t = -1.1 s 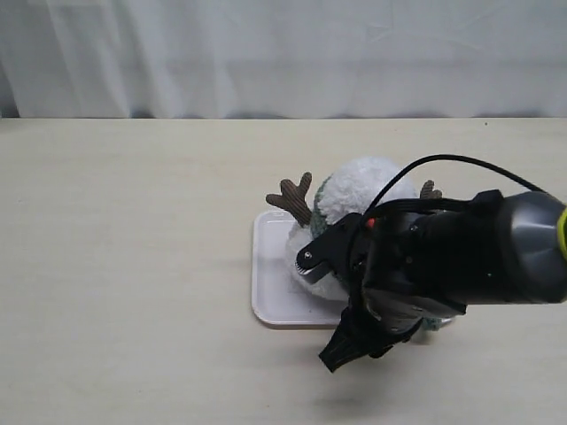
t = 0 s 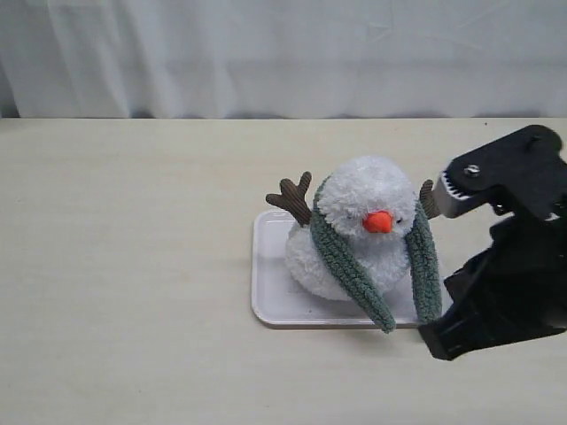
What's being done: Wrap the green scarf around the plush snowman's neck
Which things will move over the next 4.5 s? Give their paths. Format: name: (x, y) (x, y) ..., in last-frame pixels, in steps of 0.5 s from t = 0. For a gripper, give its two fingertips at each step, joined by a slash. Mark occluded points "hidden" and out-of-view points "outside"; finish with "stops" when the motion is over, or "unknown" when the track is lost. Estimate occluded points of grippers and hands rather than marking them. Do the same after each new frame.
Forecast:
robot's right gripper: (453, 288)/(457, 286) (531, 229)/(535, 227) outside outside outside outside outside stops

